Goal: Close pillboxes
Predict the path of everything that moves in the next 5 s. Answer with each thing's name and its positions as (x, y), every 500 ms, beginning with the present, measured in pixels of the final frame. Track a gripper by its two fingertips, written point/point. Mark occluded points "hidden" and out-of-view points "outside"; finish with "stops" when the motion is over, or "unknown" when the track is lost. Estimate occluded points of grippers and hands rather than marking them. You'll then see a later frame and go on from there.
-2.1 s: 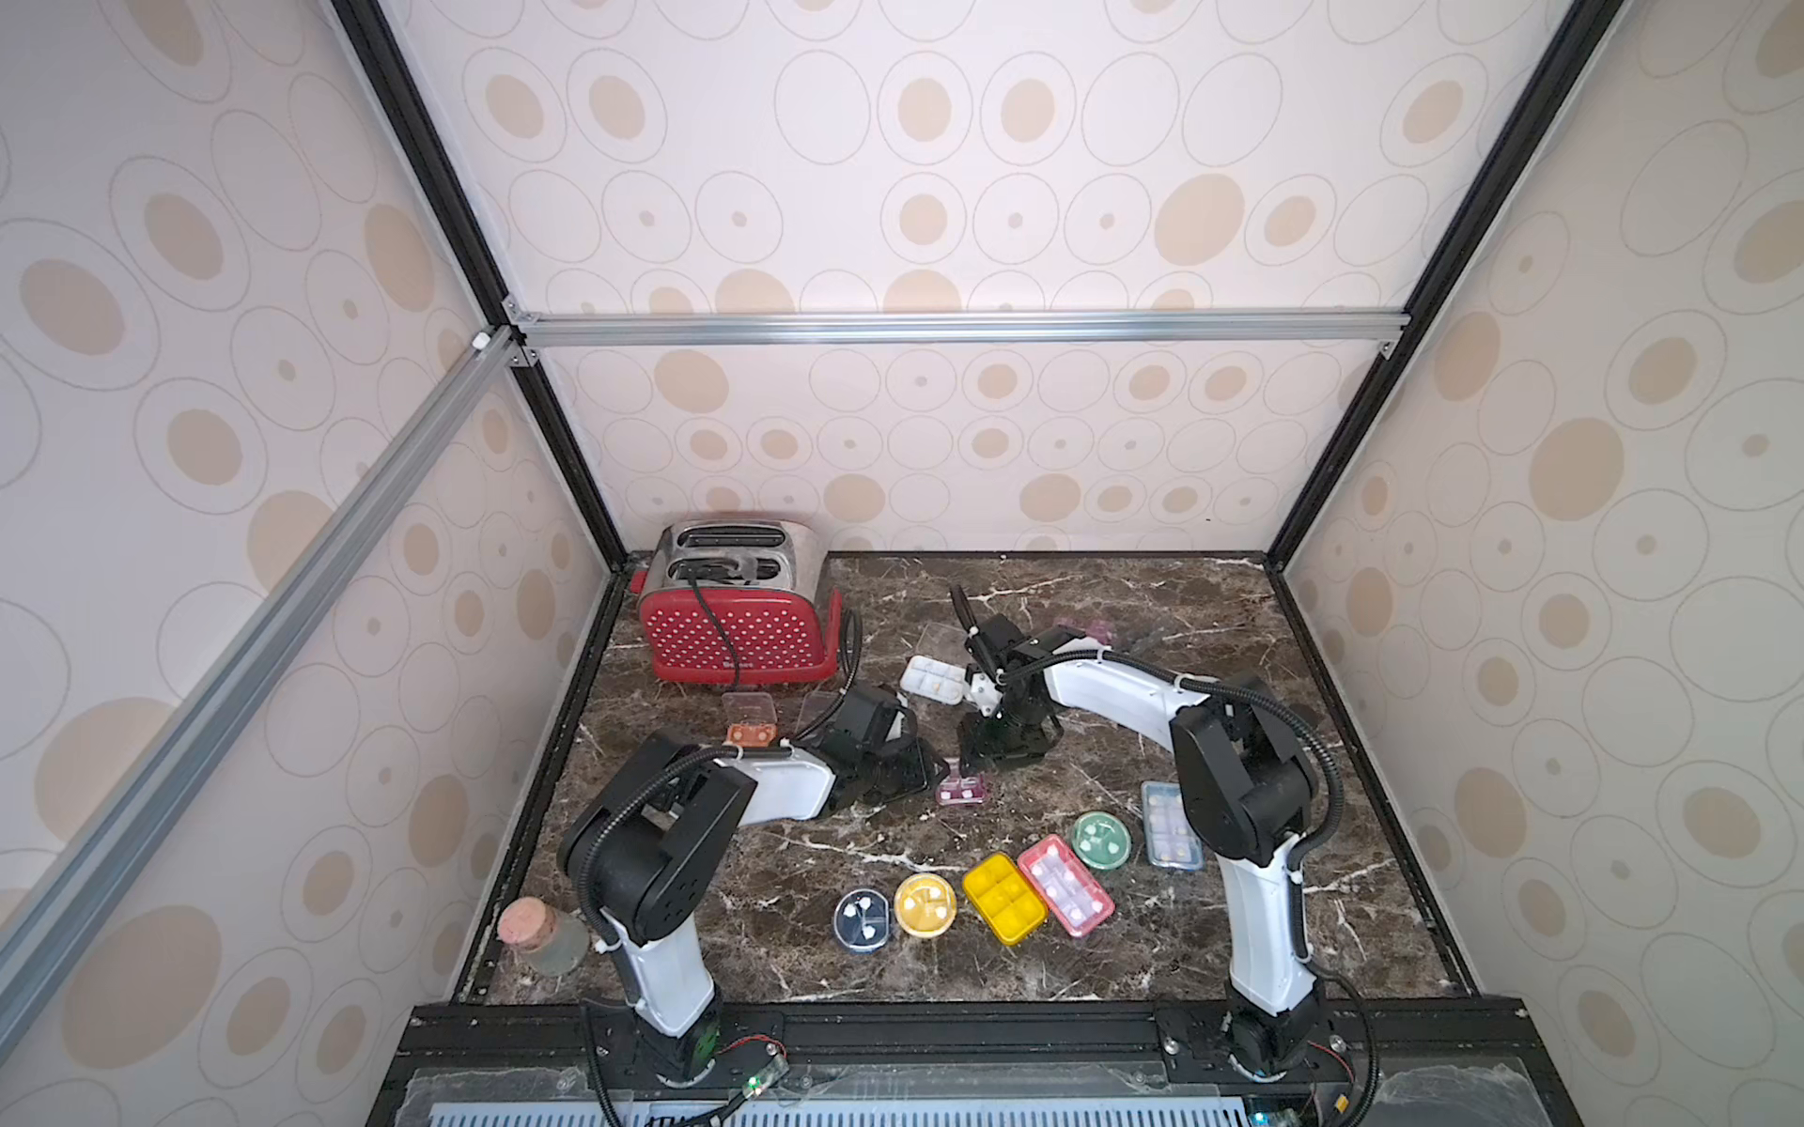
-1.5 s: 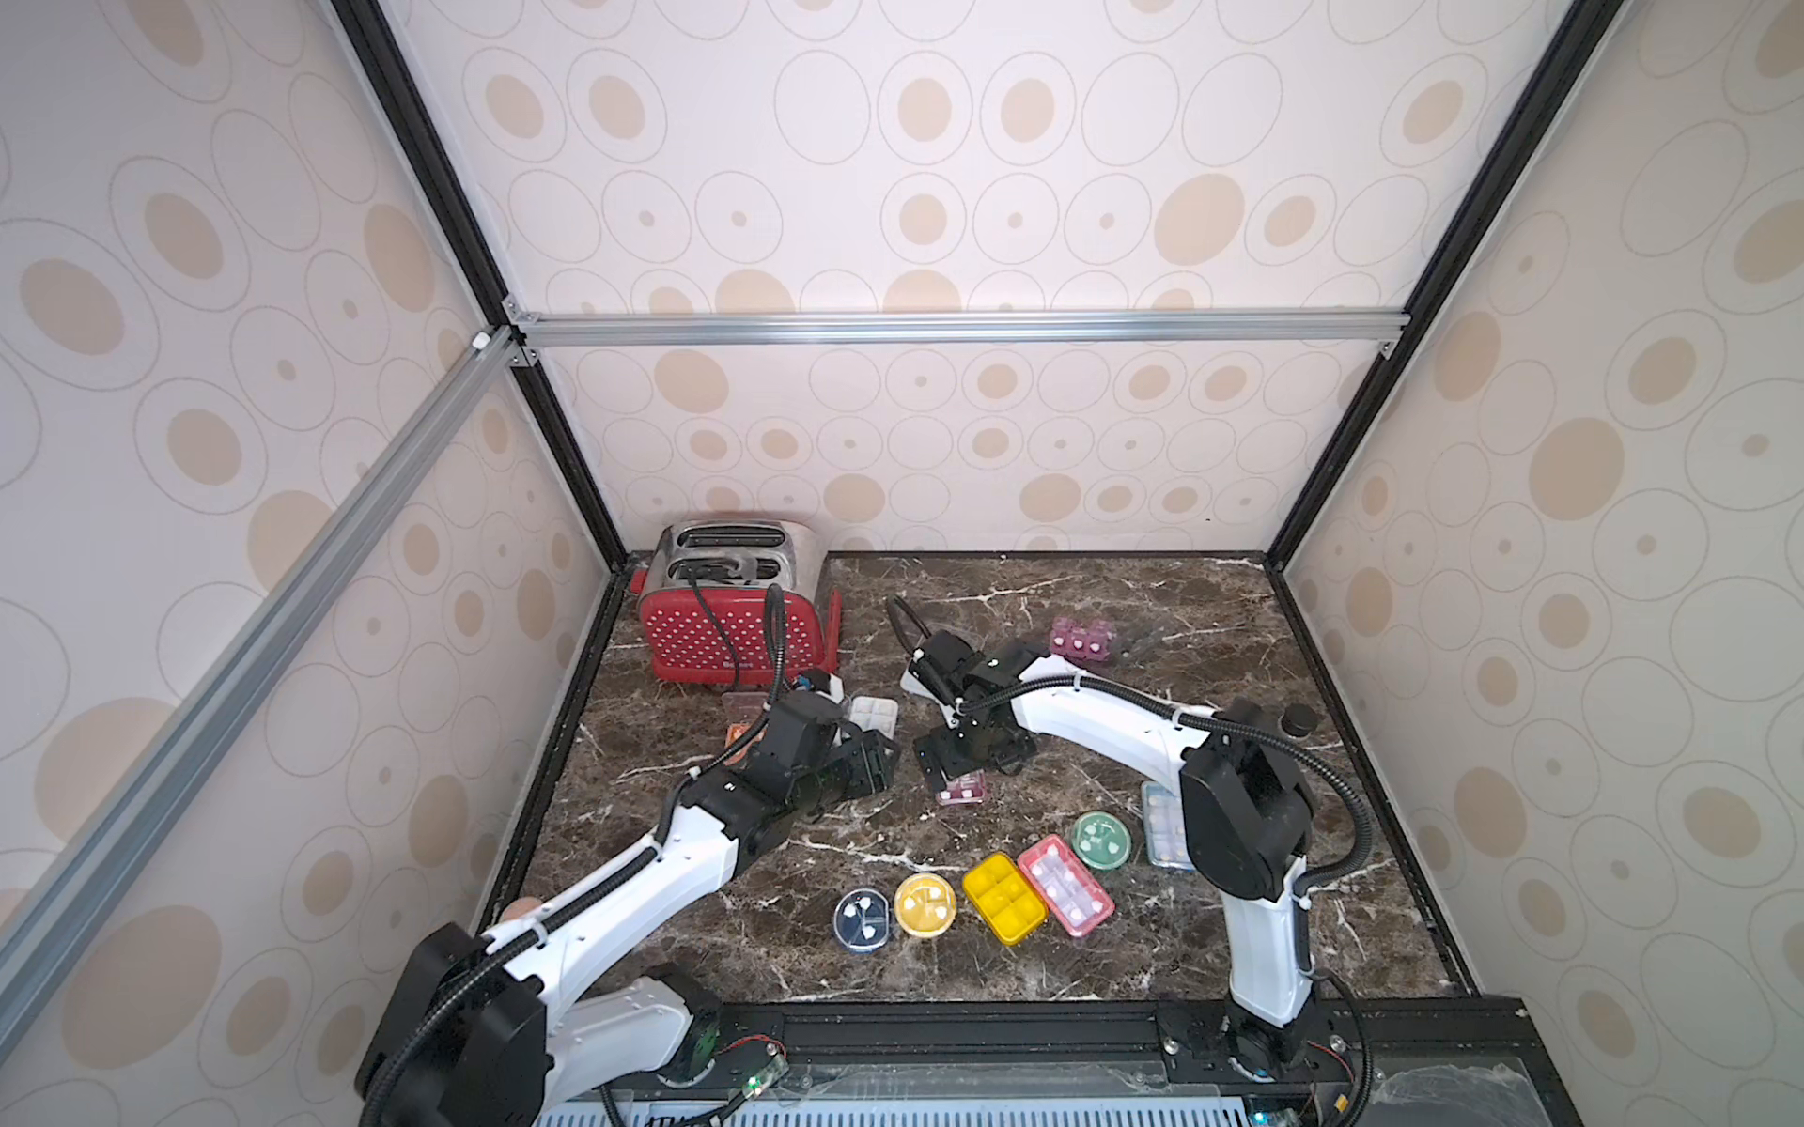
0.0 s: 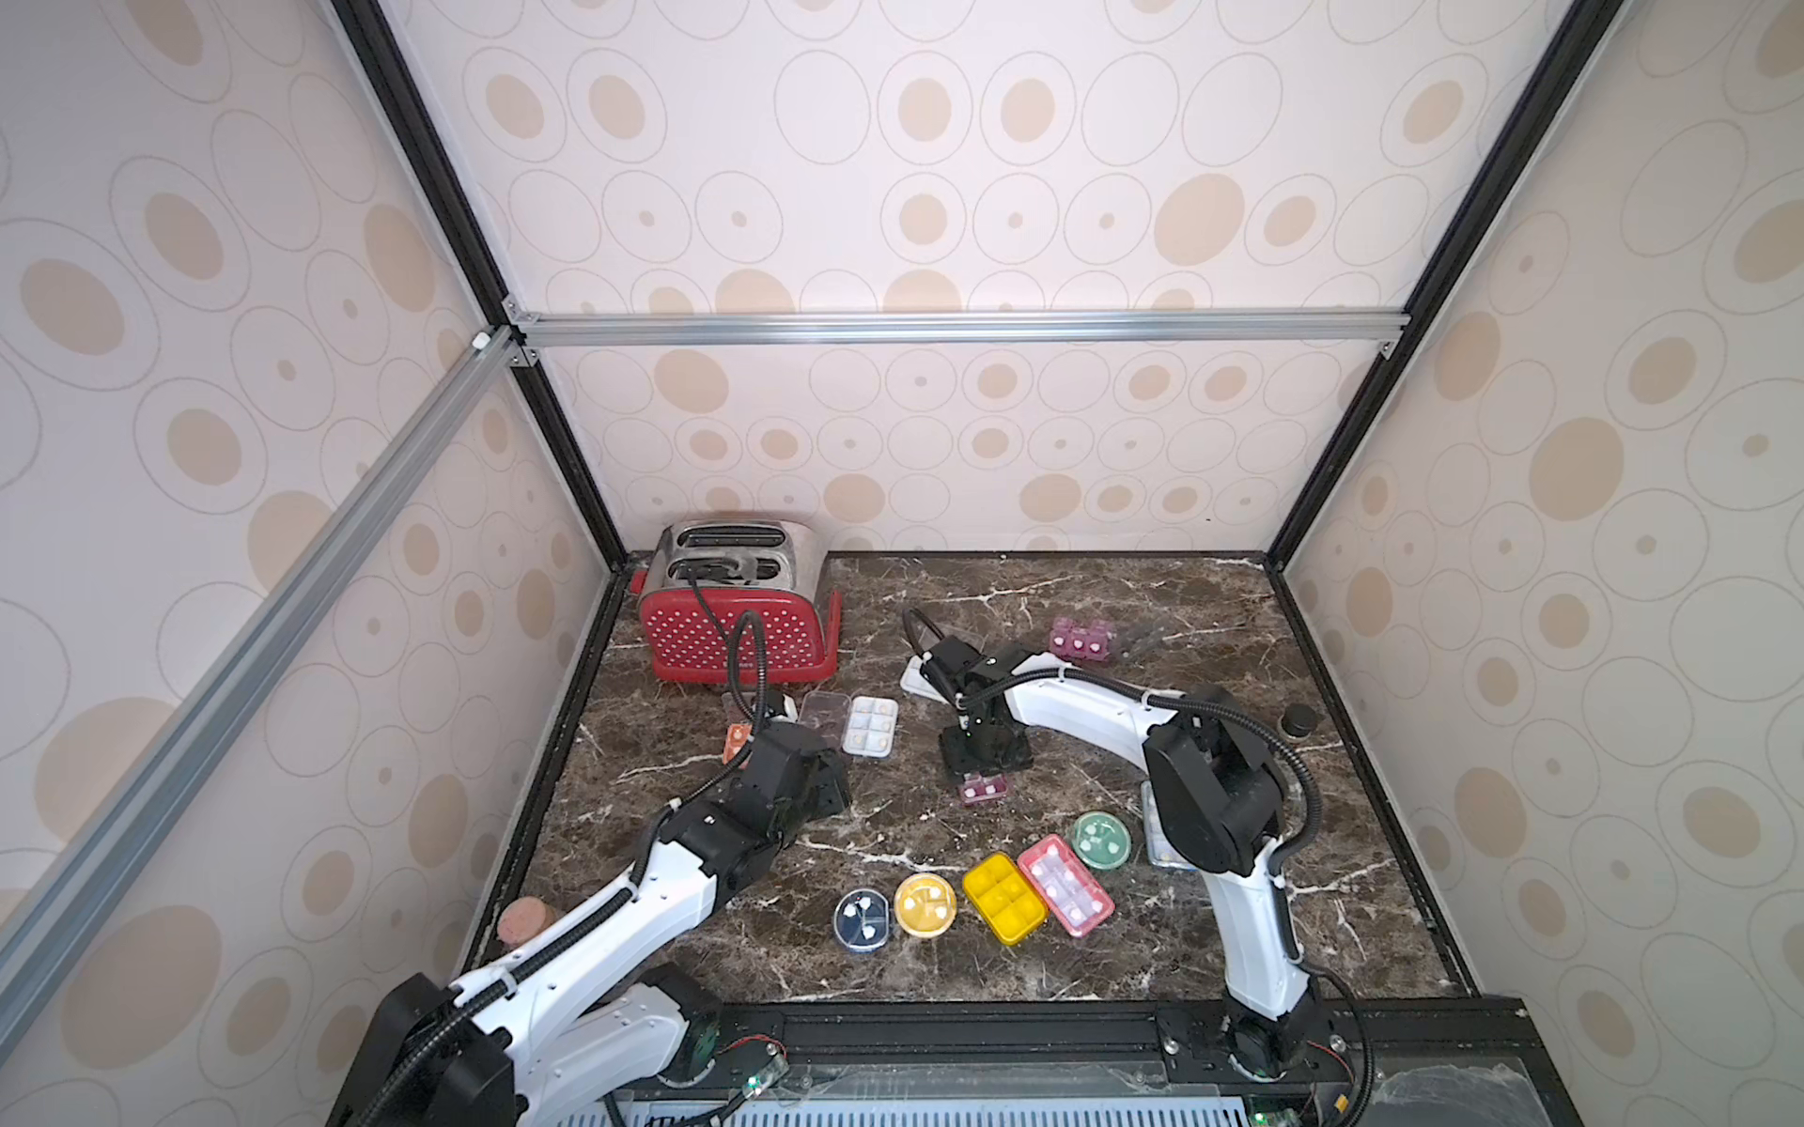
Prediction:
small square pink pillbox: (981, 780) (1085, 775) stops
dark translucent pillbox: (1136, 637) (1136, 637) (1136, 637) (1136, 637) (1136, 637) (1136, 637) (1136, 639) (1138, 656) (1140, 677) (1120, 699) (1010, 729)
left gripper: (840, 806)/(848, 769) (868, 780)/(879, 747) stops
right gripper: (956, 778)/(1004, 775) (1060, 766)/(1111, 766) (1093, 707)/(1139, 715) (1127, 647)/(1167, 664) (1141, 613)/(1177, 633) (1137, 626)/(1166, 643) (1136, 628)/(1162, 643) (1137, 642)/(1162, 654) (1138, 660)/(1163, 668) (1118, 679)/(1143, 685) (1018, 709)/(1039, 715)

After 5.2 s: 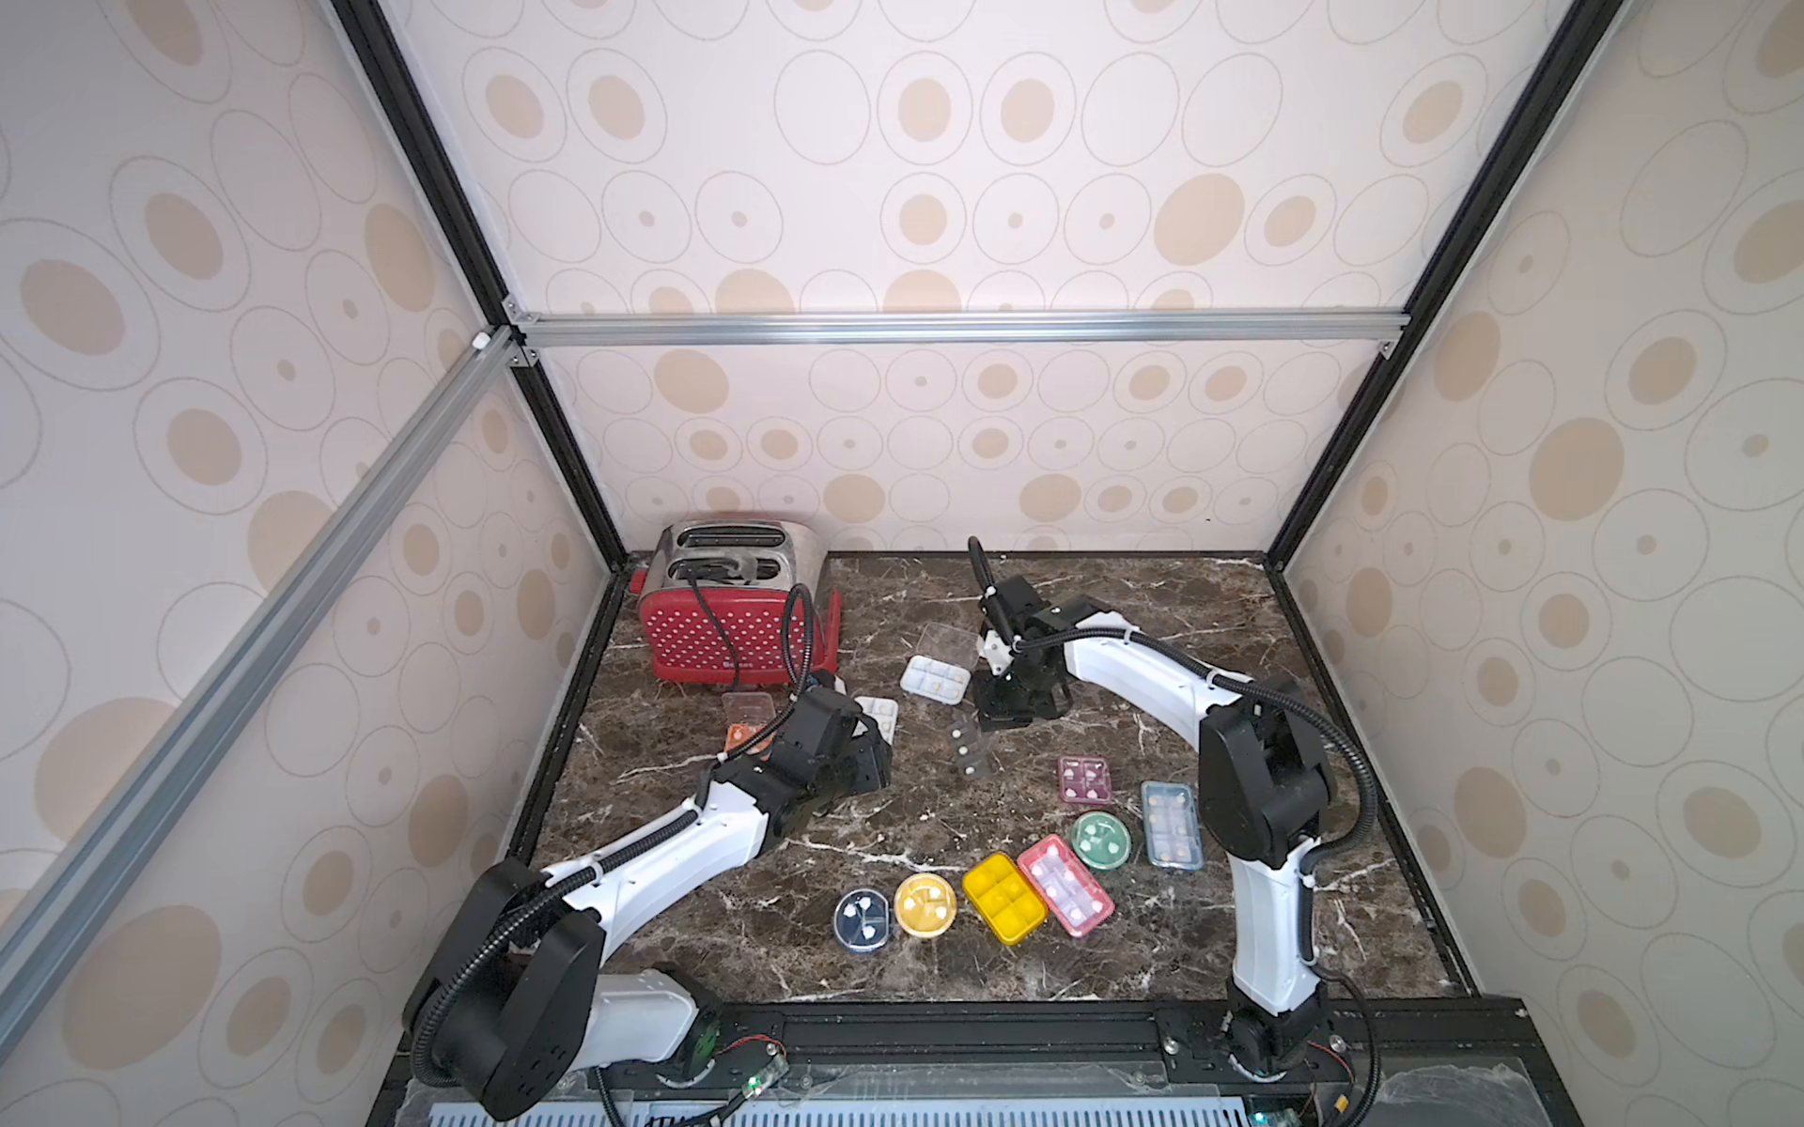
left gripper: (879, 786)/(891, 752) (905, 786)/(913, 755) (913, 788)/(921, 758) (921, 790)/(929, 761) (929, 791)/(937, 764) (935, 786)/(941, 764) (942, 781)/(947, 762) (952, 777)/(955, 759) (962, 770)/(965, 754) (985, 746)/(988, 731) (989, 741)/(993, 726)
right gripper: (978, 721)/(998, 727) (970, 735)/(987, 741) (980, 743)/(996, 749) (990, 751)/(1005, 757) (995, 759)/(1008, 764) (979, 764)/(991, 769) (970, 768)/(981, 773) (970, 771)/(981, 774) (972, 767)/(983, 771) (996, 738)/(1007, 743) (1006, 726)/(1017, 732)

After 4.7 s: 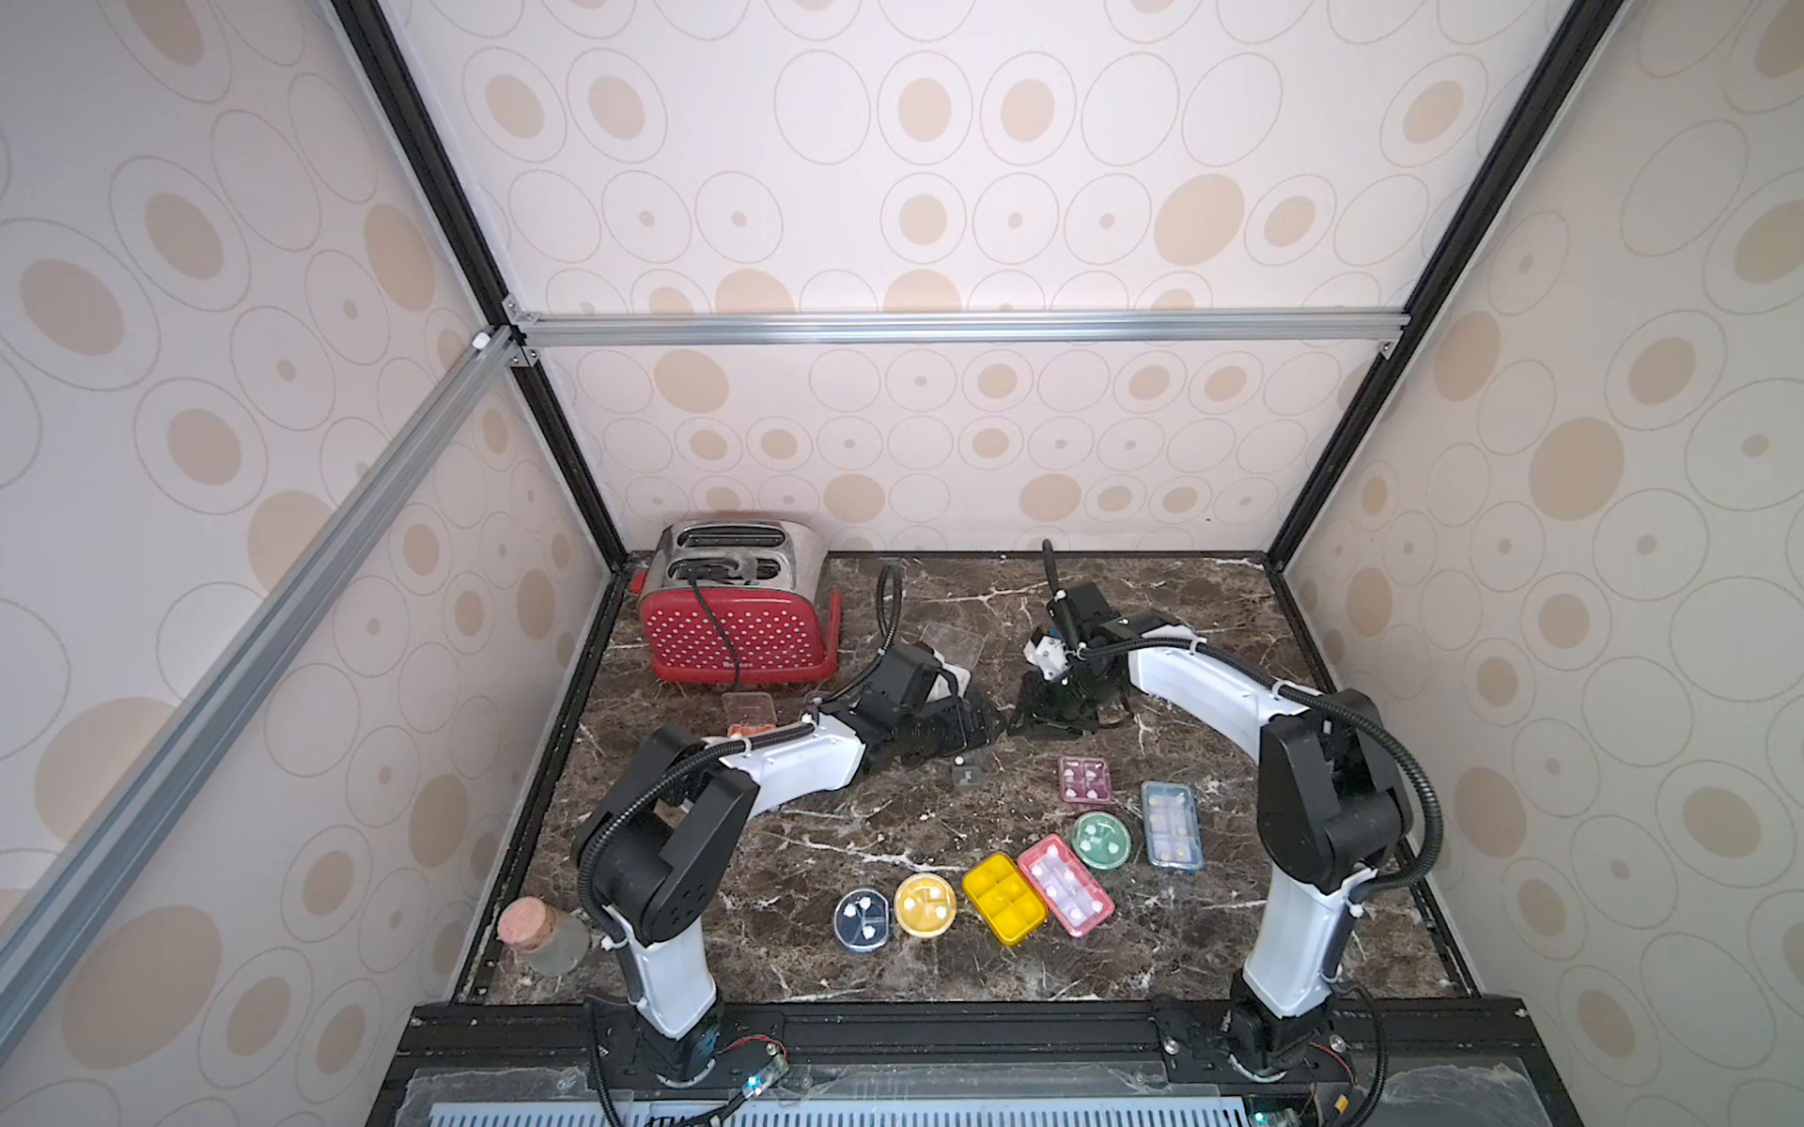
left gripper: (995, 735)/(998, 721) (985, 745)/(989, 730) (975, 755)/(980, 739) (971, 759)/(976, 744) (972, 760)/(978, 748) (975, 761)/(980, 749) (972, 763)/(977, 749) (970, 763)/(976, 749) (976, 757)/(981, 745) stops
right gripper: (1009, 724)/(1020, 730) (1004, 728)/(1015, 733) (999, 732)/(1010, 737) (993, 740)/(1003, 745) (988, 747)/(997, 752) (984, 752)/(993, 757) (984, 752)/(992, 758) (984, 752)/(992, 758) (987, 746)/(996, 752) (1001, 719)/(1012, 727) (1001, 721)/(1012, 727)

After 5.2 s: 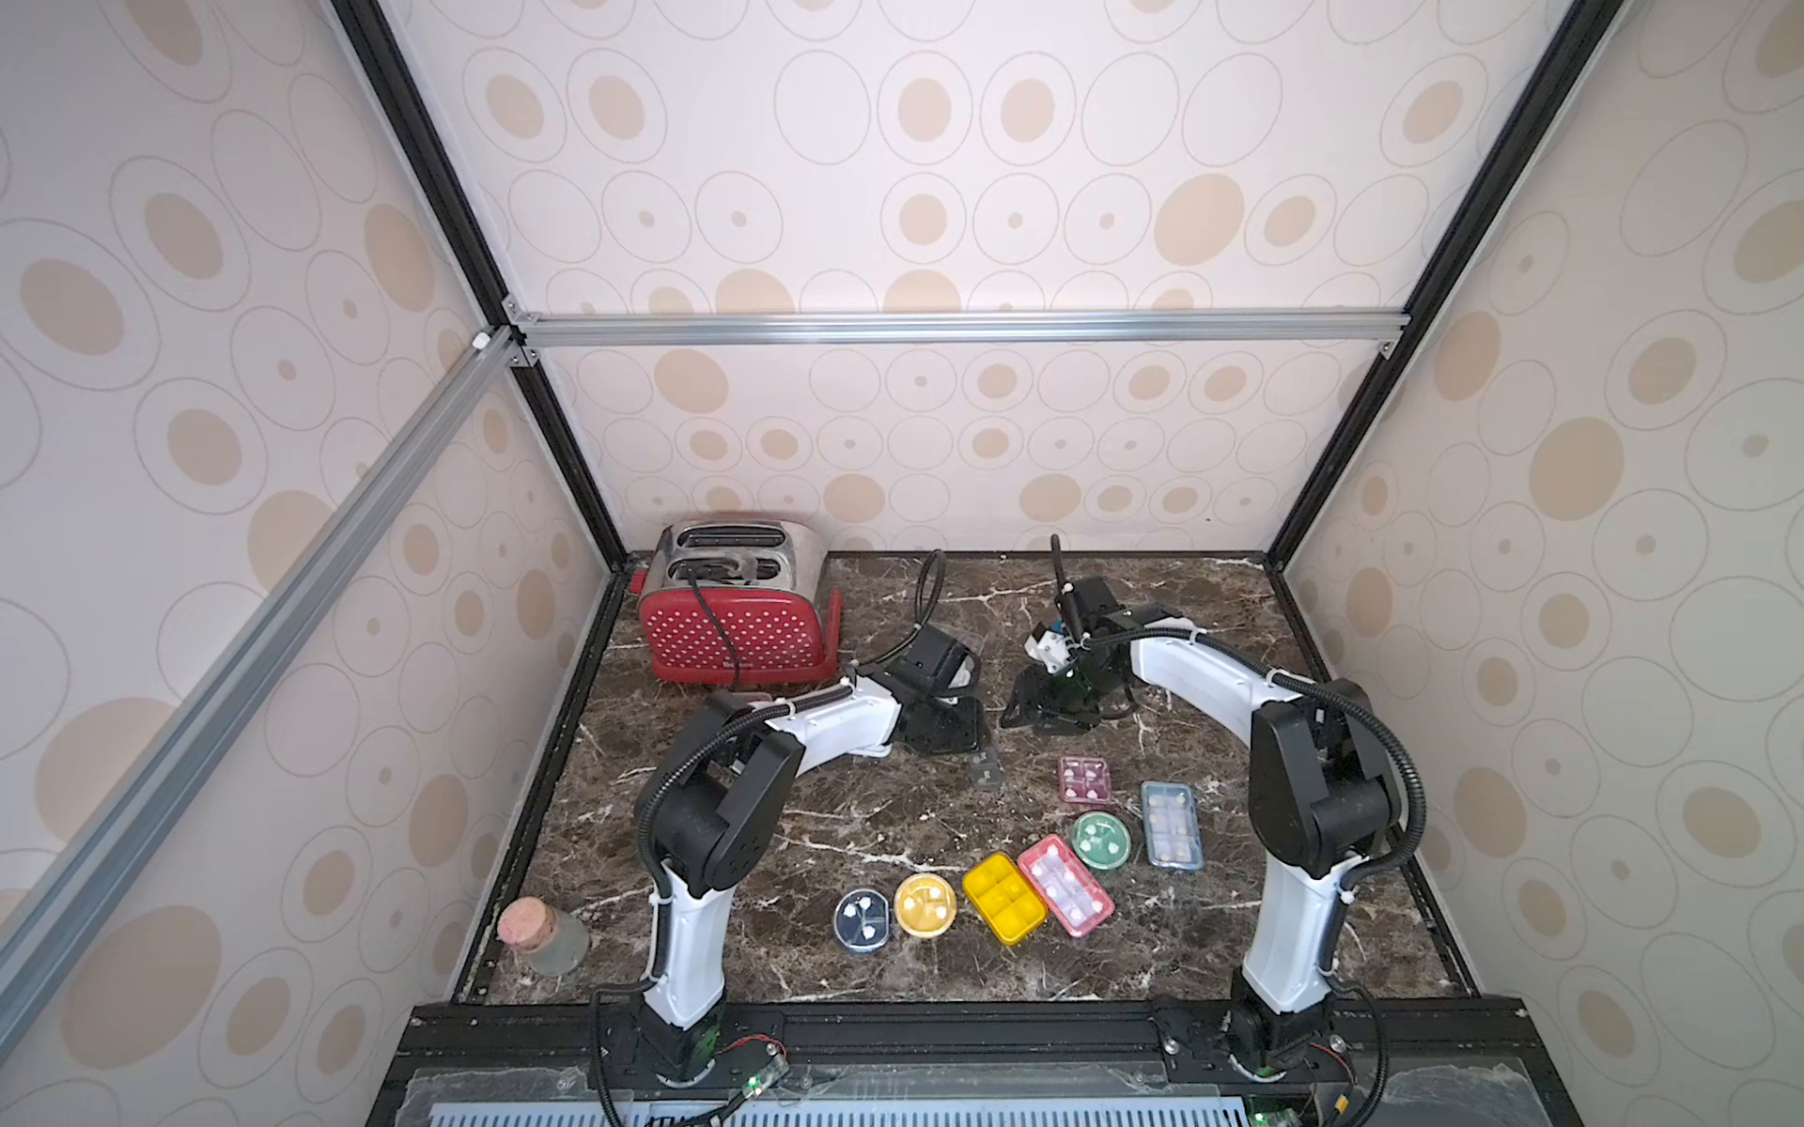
left gripper: (984, 749)/(989, 735) (981, 749)/(987, 735) (975, 754)/(981, 740) (975, 749)/(981, 735) (970, 744)/(975, 730) (961, 749)/(967, 735) (960, 752)/(966, 738) (959, 755)/(964, 740) (961, 735)/(964, 718) (914, 755)/(917, 721) (855, 767)/(861, 734)
right gripper: (1001, 721)/(1012, 727) (998, 730)/(1009, 735) (985, 730)/(997, 736) (981, 733)/(992, 738) (981, 733)/(992, 738) (981, 735)/(992, 741) (981, 737)/(992, 742) (981, 738)/(992, 744) (972, 738)/(988, 746) (942, 742)/(976, 740) (943, 755)/(993, 749)

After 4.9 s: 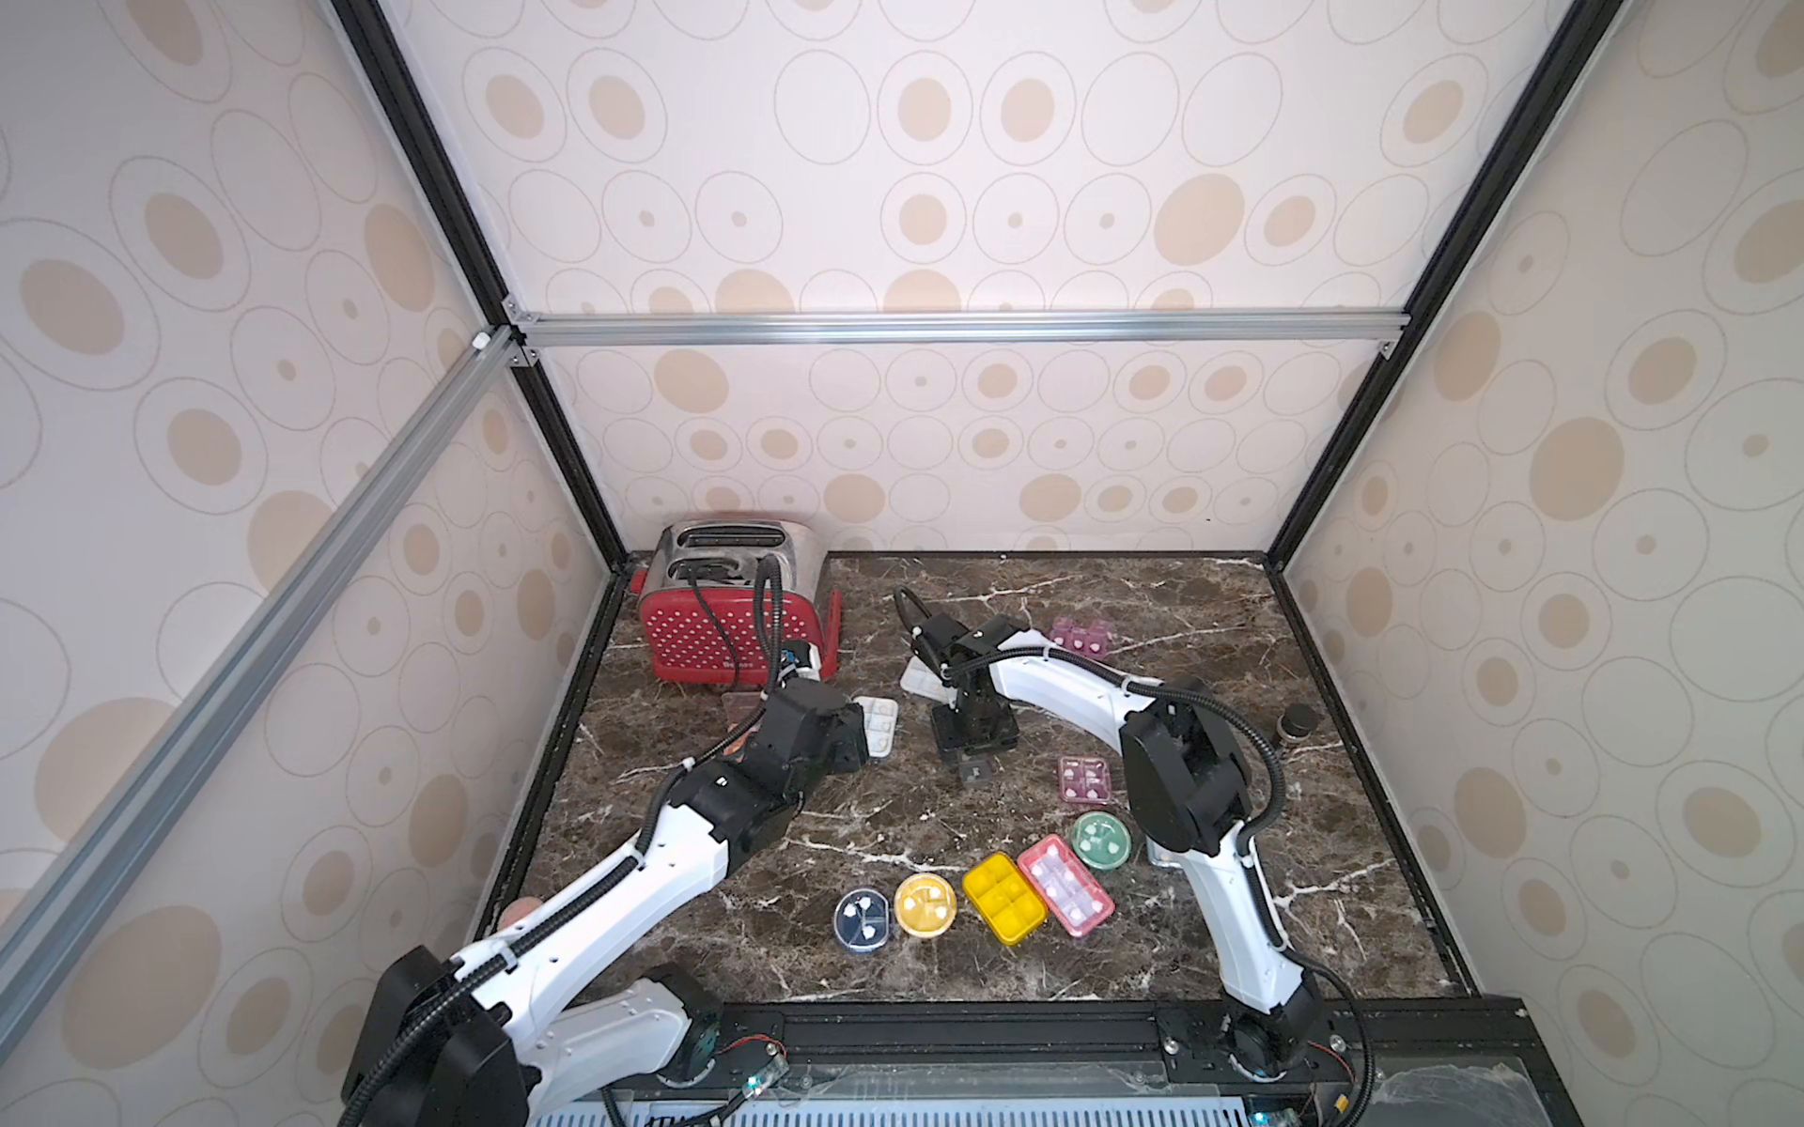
dark translucent pillbox: (975, 761) (975, 758) (1037, 748) (1125, 752) stops
rectangular magenta pillbox: (1082, 640) (1082, 640) (1082, 640) (1082, 640) (1082, 640) (1082, 640) (1082, 640) (1082, 640) (1085, 644) (1054, 684) (964, 741)
left gripper: (860, 764)/(865, 730) (834, 783)/(843, 749) (862, 764)/(870, 730) (882, 756)/(891, 722) (882, 759)/(891, 725) (882, 764)/(891, 730) (882, 768)/(891, 734) (887, 771)/(893, 738) (890, 774)/(896, 740) (895, 775)/(901, 741) (905, 780)/(910, 747)
right gripper: (942, 755)/(992, 749) (947, 752)/(995, 747) (1012, 744)/(1059, 739) (1102, 744)/(1147, 742) (1101, 744)/(1147, 742) (1094, 733)/(1147, 735) (1105, 657)/(1143, 670) (1101, 633)/(1128, 650) (1097, 642)/(1118, 657) (1065, 679)/(1085, 691) (975, 738)/(995, 744)

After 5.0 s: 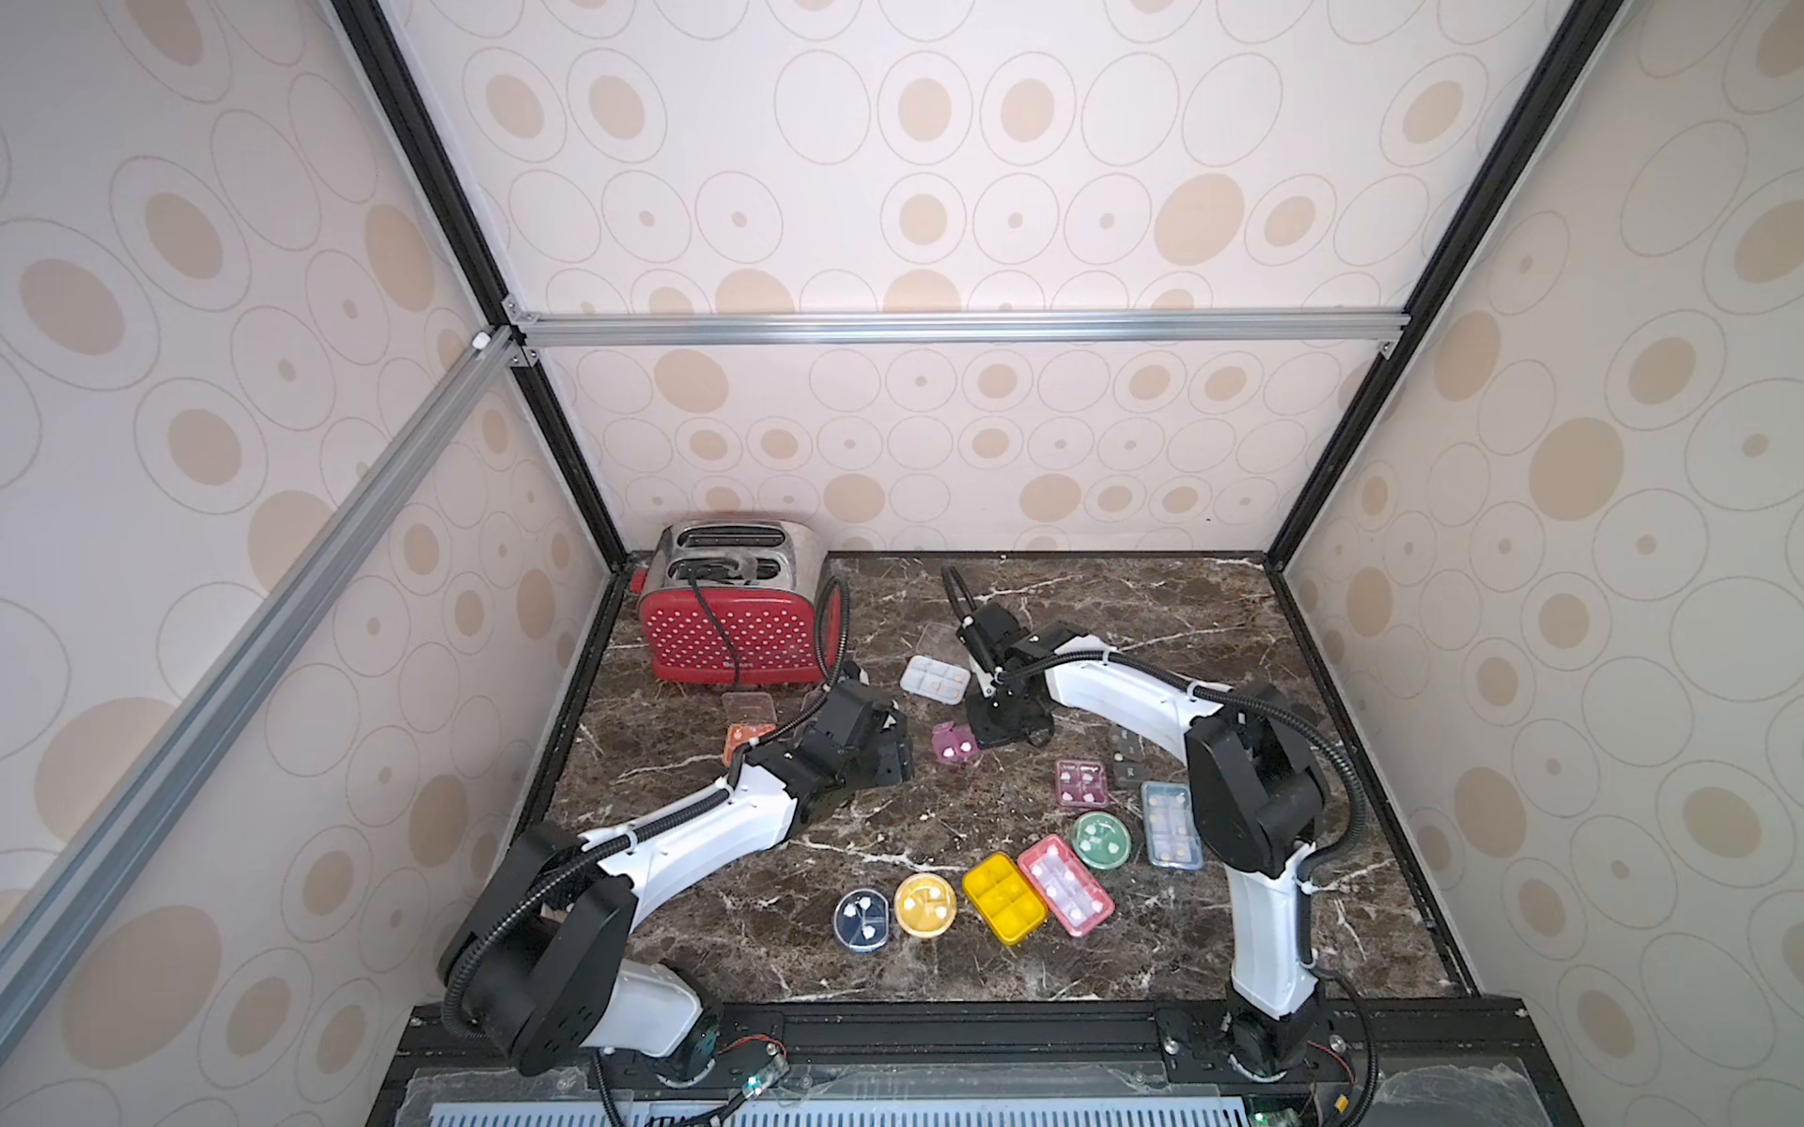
left gripper: (905, 780)/(910, 747) (916, 789)/(922, 755) (919, 792)/(925, 758) (928, 785)/(934, 758) (932, 781)/(938, 758) (938, 777)/(942, 757) (944, 772)/(947, 755) (953, 773)/(956, 759) stops

